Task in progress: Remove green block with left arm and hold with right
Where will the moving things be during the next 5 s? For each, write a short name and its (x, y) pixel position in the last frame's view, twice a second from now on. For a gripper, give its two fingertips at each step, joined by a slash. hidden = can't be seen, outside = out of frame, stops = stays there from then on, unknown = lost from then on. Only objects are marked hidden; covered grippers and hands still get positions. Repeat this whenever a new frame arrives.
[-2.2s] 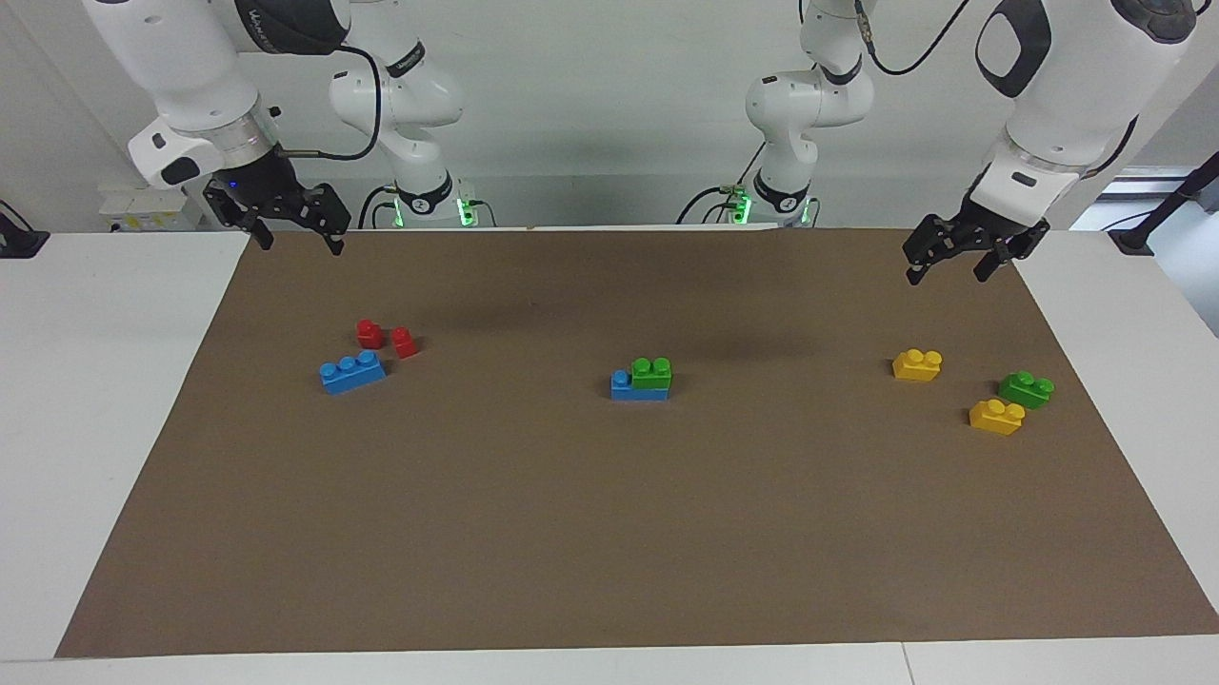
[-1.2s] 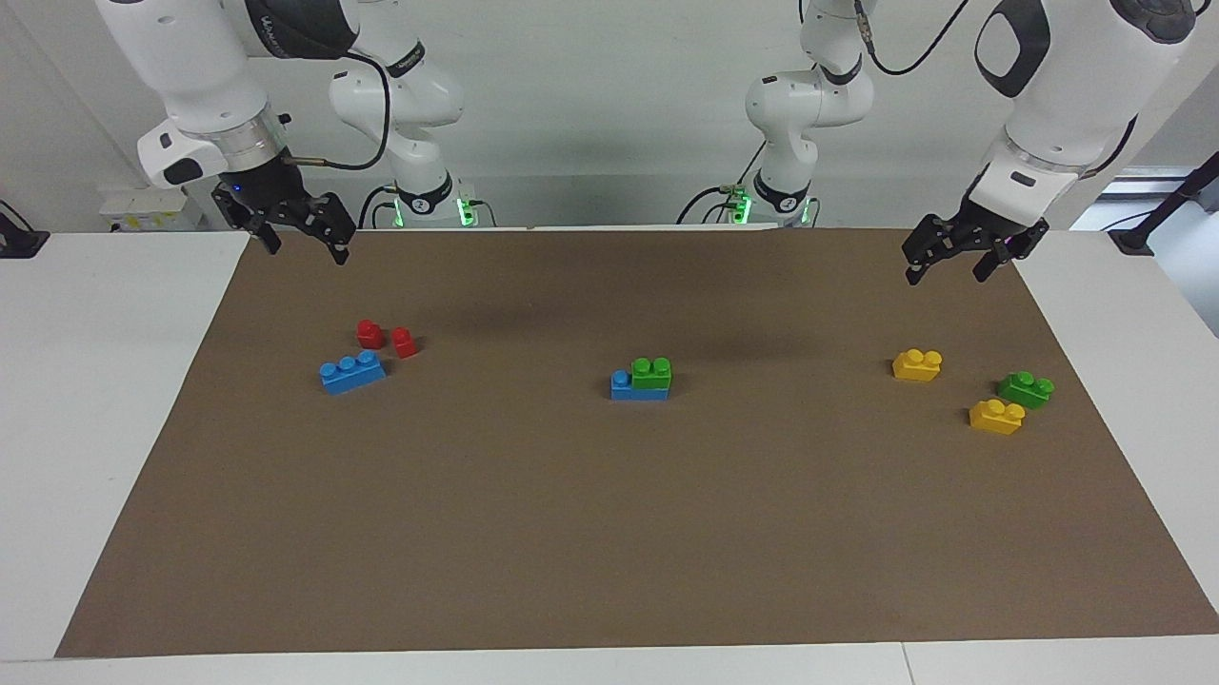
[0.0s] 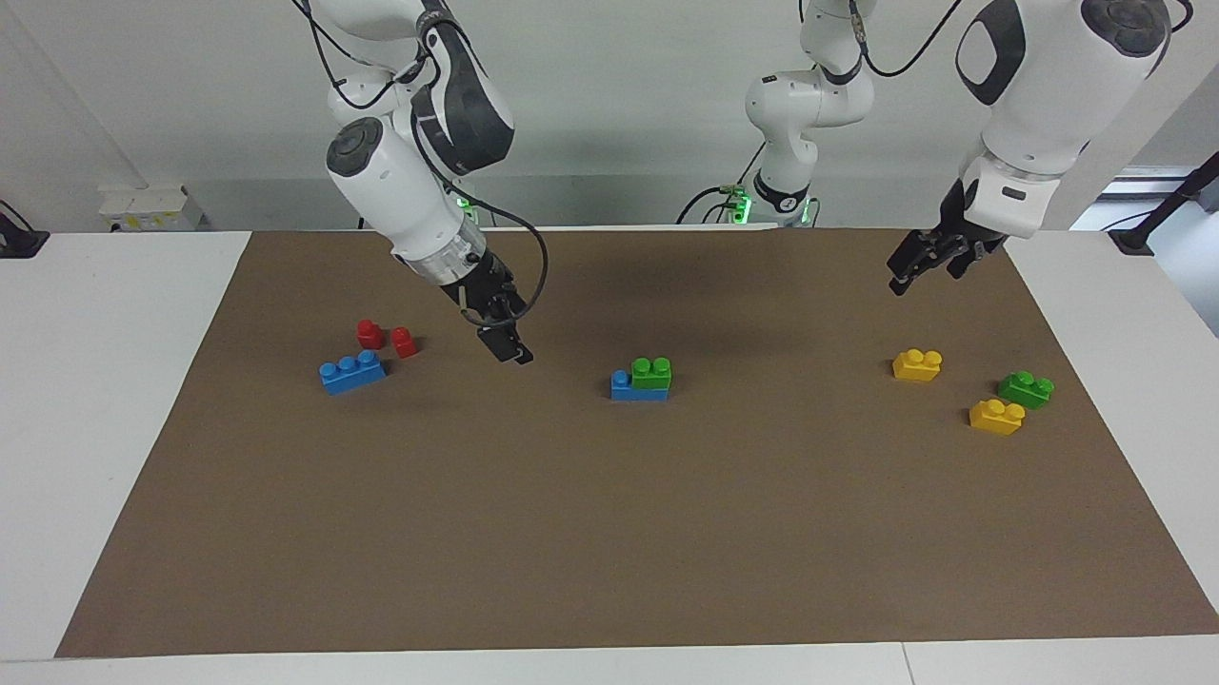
robot's left gripper: (902, 289)/(955, 273) (825, 301)/(857, 267) (745, 318)/(752, 276) (699, 349)/(692, 306) (676, 367)/(661, 325) (675, 380)/(659, 339) (672, 389)/(657, 348) (666, 389)/(652, 353) (659, 388)/(647, 356) (654, 383)/(649, 369) (664, 366)/(659, 353)
robot's right gripper: (522, 314)/(526, 358) (558, 331)/(564, 375) (593, 351)/(601, 392) (605, 363)/(613, 403) (611, 369)/(619, 408) (620, 383)/(624, 398) (618, 386)/(621, 400) stops

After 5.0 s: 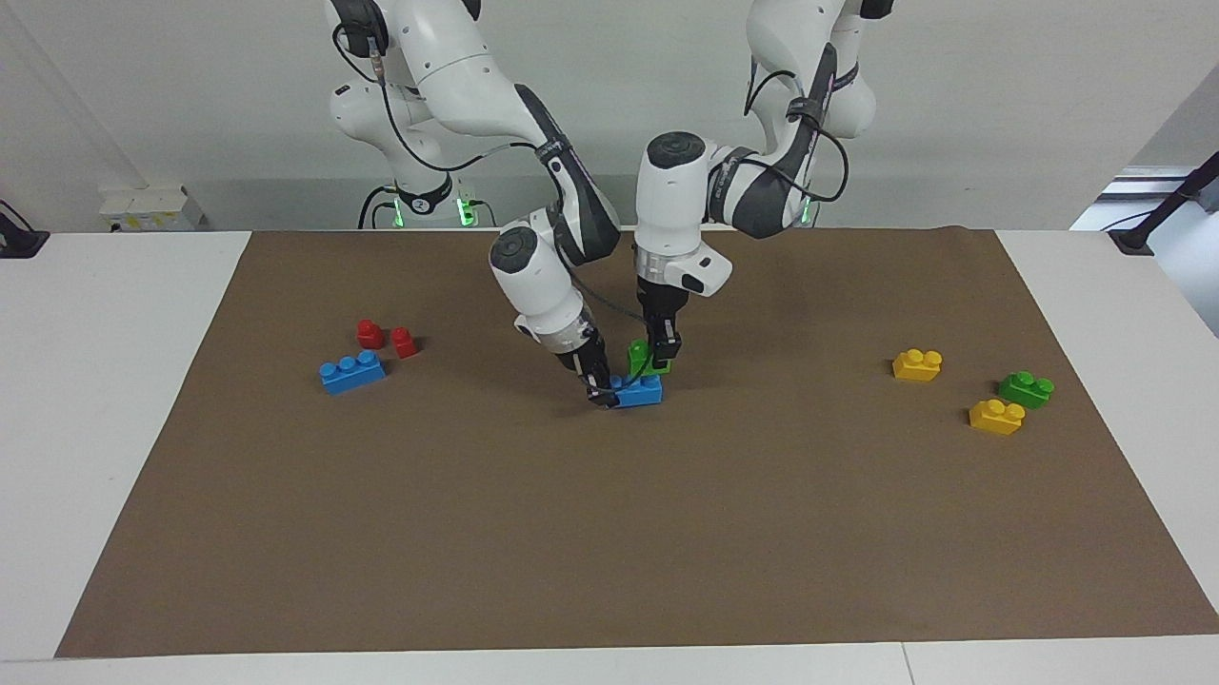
green block: (649, 358) (679, 353) (812, 379) (882, 388) (891, 410) (893, 418) (901, 413) (909, 412) stops
long blue block: (632, 390) (625, 390) (464, 394) (400, 405) (394, 413) stops
robot's left gripper: (662, 368)/(657, 354) (743, 379)/(738, 364) (851, 395)/(848, 379) (895, 401)/(896, 385) (904, 423)/(905, 408) (904, 435)/(906, 420) (909, 440)/(918, 413) (923, 445)/(936, 407) (937, 436)/(952, 397) (948, 387)/(982, 358) (957, 339)/(1007, 320)
robot's right gripper: (613, 390)/(616, 405) (574, 398)/(578, 413) (414, 400)/(414, 416) (383, 406)/(383, 423) (378, 413)/(377, 430) (378, 415)/(376, 432) (374, 395)/(371, 440) (320, 339)/(340, 378) (246, 269)/(305, 280) (247, 264)/(315, 268) (247, 264)/(316, 269)

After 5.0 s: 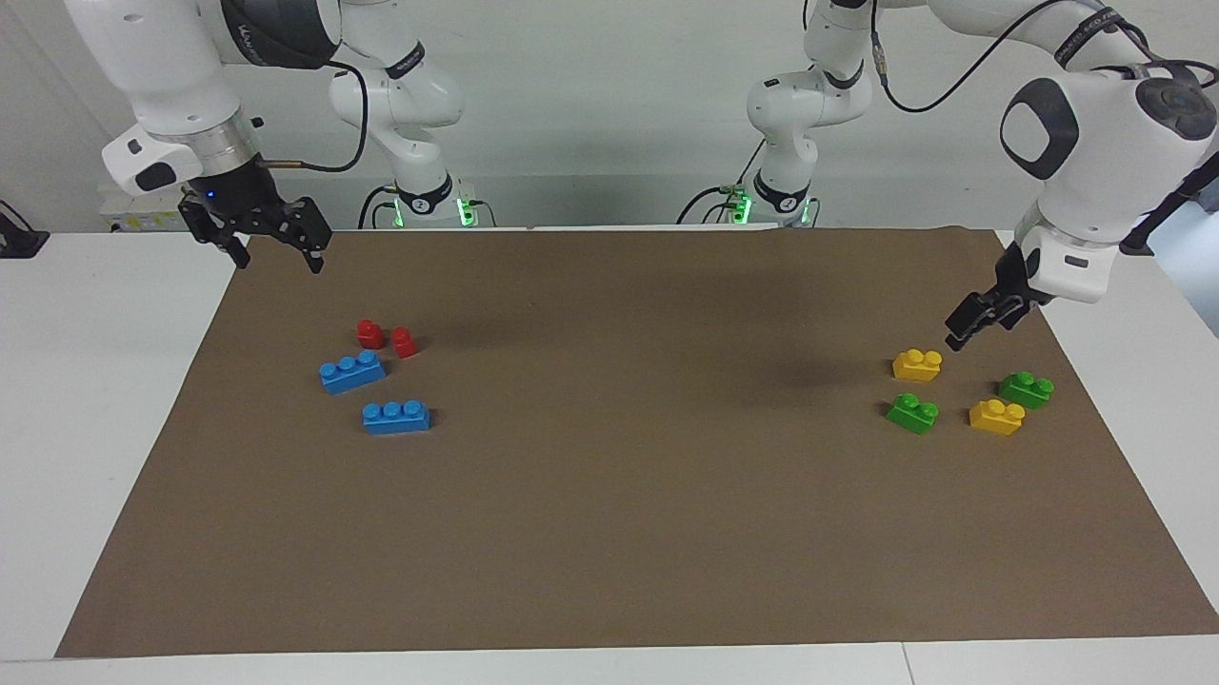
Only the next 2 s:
robot's left gripper: (958, 343)/(1006, 323) (947, 276)/(1008, 266) stops

